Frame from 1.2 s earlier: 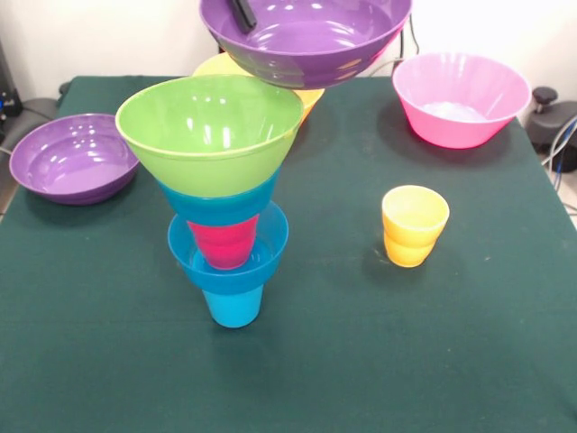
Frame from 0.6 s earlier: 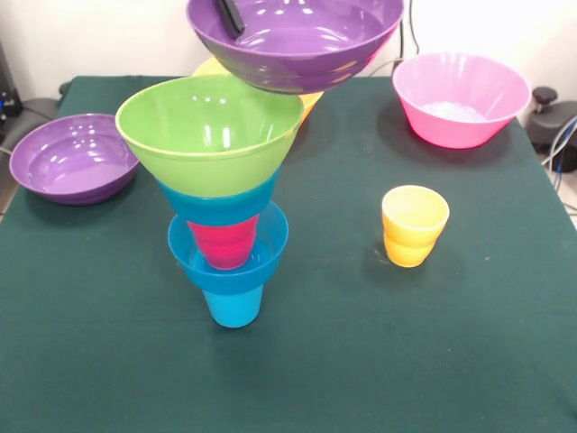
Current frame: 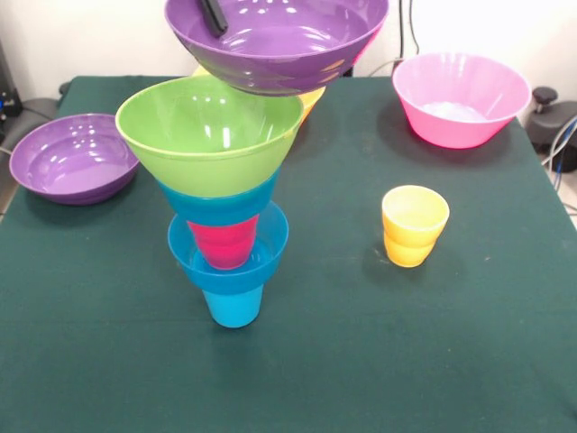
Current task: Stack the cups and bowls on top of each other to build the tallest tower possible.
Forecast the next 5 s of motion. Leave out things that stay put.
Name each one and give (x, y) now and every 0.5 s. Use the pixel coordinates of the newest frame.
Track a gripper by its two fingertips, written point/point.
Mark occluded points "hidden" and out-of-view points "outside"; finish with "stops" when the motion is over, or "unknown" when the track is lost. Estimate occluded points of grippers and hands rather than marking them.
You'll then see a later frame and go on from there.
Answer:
purple bowl: (277, 26) (272, 31) (272, 38) (269, 43) (255, 43) (232, 42) (219, 48) (218, 58) (209, 64) (194, 67) (195, 69)
robot gripper: (221, 34)/(212, 41) (217, 38)/(208, 44) (219, 45)/(210, 51) (219, 49)/(210, 55) (206, 47)/(197, 54) (185, 45)/(176, 51) (175, 51)/(166, 58) (174, 62)/(165, 68) (164, 68)/(155, 74) (149, 70)/(140, 76) (150, 72)/(141, 78)

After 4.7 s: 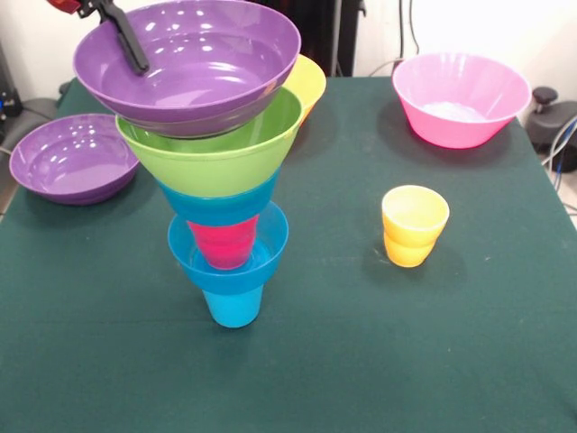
purple bowl: (188, 68) (204, 70) (248, 76) (247, 77) (241, 78) (236, 79) (234, 80) (235, 83) (238, 88) (231, 90) (223, 90)
green bowl: (210, 134) (211, 135) (223, 136) (223, 136) (219, 135) (215, 135) (215, 135) (219, 135) stops
robot gripper: (143, 70)/(134, 77) (157, 74)/(148, 80) (196, 80)/(187, 87) (195, 82)/(186, 88) (188, 83)/(179, 89) (182, 84)/(173, 90) (180, 85)/(171, 91) (182, 89)/(173, 95) (185, 94)/(176, 100) (177, 96)/(168, 102) (168, 97)/(159, 103)

